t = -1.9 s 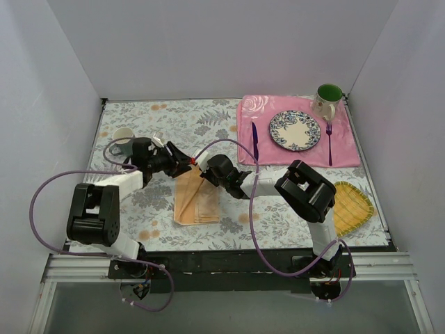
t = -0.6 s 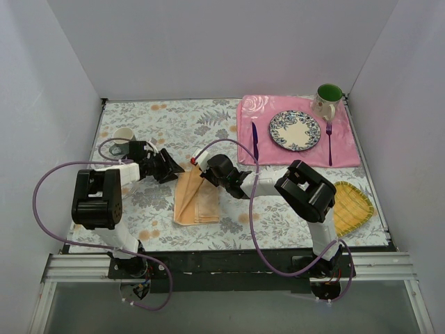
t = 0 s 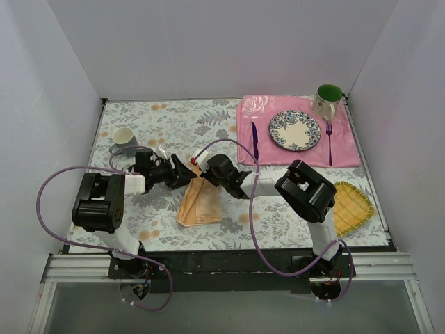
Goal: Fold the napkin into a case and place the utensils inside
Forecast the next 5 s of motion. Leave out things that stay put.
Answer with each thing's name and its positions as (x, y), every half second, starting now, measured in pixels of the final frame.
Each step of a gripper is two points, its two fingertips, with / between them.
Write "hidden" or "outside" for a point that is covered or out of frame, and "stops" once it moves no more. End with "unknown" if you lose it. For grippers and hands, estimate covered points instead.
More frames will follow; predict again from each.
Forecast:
orange cloth napkin: (200, 199) (199, 198) (199, 198) (200, 198) (205, 198) (210, 197) (214, 196) (216, 196) (217, 195) (219, 193) (221, 191)
robot's left gripper: (191, 181)/(197, 175) (184, 187)/(191, 177) (182, 193)/(189, 184) (185, 181)/(187, 180) (201, 182)/(202, 182) (204, 179)/(205, 179) (207, 181)/(209, 180) (208, 181)/(209, 180) (210, 176)/(211, 175) (212, 178)/(213, 177) (213, 176)/(215, 174)

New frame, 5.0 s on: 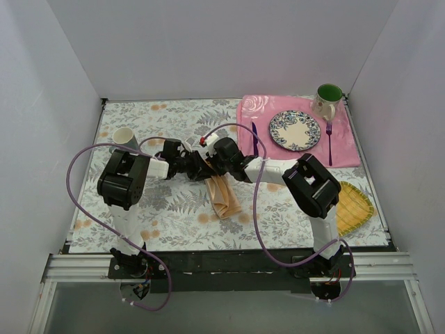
robot's right gripper: (215, 165)/(215, 165) (212, 162)/(217, 157) (210, 161)/(215, 155) (212, 164)/(218, 158) (216, 164)/(221, 157) (216, 164)/(218, 161) (216, 164)/(217, 161) (216, 163)/(218, 161) (215, 166)/(220, 160) (215, 164)/(217, 162) (227, 201)/(228, 199)

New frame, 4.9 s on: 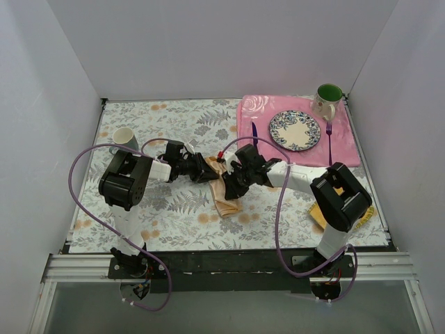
orange cloth napkin: (223, 187) (223, 186) (223, 186) (222, 186) (218, 184) (213, 182) stops
robot's left gripper: (216, 178)/(218, 176) (216, 178)/(219, 176) (220, 182)/(223, 180) (220, 189)/(222, 187) (215, 187)/(217, 186) (212, 183)/(214, 182) (212, 183)/(215, 182) (212, 183)/(215, 182) (201, 181)/(204, 177) (210, 201)/(212, 198) (209, 201)/(211, 199)
robot's right gripper: (226, 198)/(227, 197) (229, 203)/(230, 202) (227, 203)/(229, 202) (233, 197)/(237, 195) (231, 197)/(233, 197) (218, 202)/(218, 202) (220, 198)/(221, 197) (211, 192)/(213, 192) (212, 194)/(214, 194) (213, 193)/(214, 194) (208, 178)/(210, 178)

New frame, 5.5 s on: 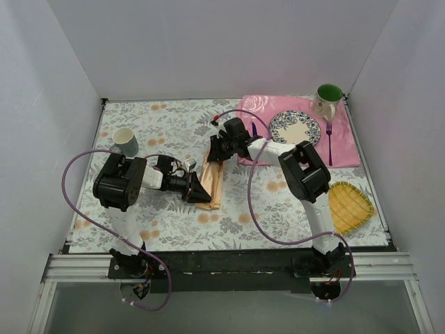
robot's left gripper: (209, 201)/(211, 199) (211, 182)/(213, 180) stops
robot's right gripper: (209, 160)/(212, 159) (210, 160)/(212, 159) (210, 160)/(213, 158) (215, 135)/(226, 126) (212, 152)/(223, 140) (216, 156)/(224, 145) (219, 155)/(226, 145) (224, 154)/(226, 150) (222, 154)/(222, 154) (219, 160)/(219, 160) (215, 154)/(215, 154)

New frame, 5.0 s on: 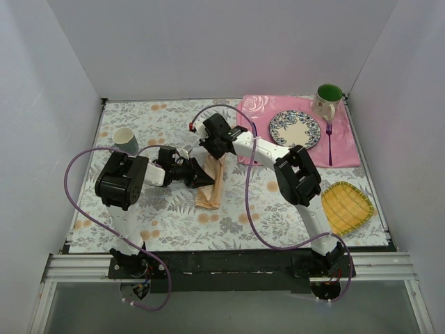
robot's left gripper: (212, 184)/(214, 182) (212, 184)/(214, 182) (212, 184)/(213, 182) (212, 184)/(213, 182) (212, 184)/(213, 182) (212, 184)/(213, 182) (212, 184)/(213, 182) (212, 184)/(213, 182) (212, 184)/(214, 182) (214, 196)/(220, 189) (217, 202)/(221, 195)
robot's right gripper: (215, 154)/(215, 154) (213, 159)/(213, 159) (214, 152)/(220, 149) (212, 149)/(212, 150) (204, 154)/(211, 159) (202, 146)/(208, 154) (202, 145)/(209, 154) (199, 148)/(205, 154) (200, 163)/(208, 171) stops

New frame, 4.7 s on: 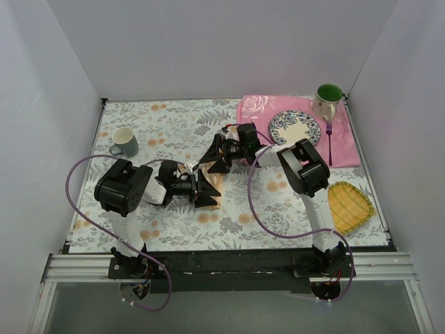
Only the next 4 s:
orange cloth napkin: (211, 180) (211, 180) (211, 180) (211, 180) (211, 180) (211, 181) (207, 185) (202, 186) (200, 186)
robot's left gripper: (217, 203)/(221, 195) (217, 201)/(222, 193) (219, 197)/(225, 187) (217, 170)/(221, 172) (215, 196)/(218, 199) (213, 201)/(213, 202) (191, 205)/(191, 207) (186, 194)/(187, 204) (199, 184)/(206, 194)
robot's right gripper: (200, 163)/(208, 171) (200, 163)/(208, 171) (200, 163)/(208, 171) (201, 164)/(209, 171) (203, 166)/(209, 171) (205, 166)/(211, 171) (199, 156)/(205, 158) (203, 171)/(210, 170) (205, 171)/(211, 171)

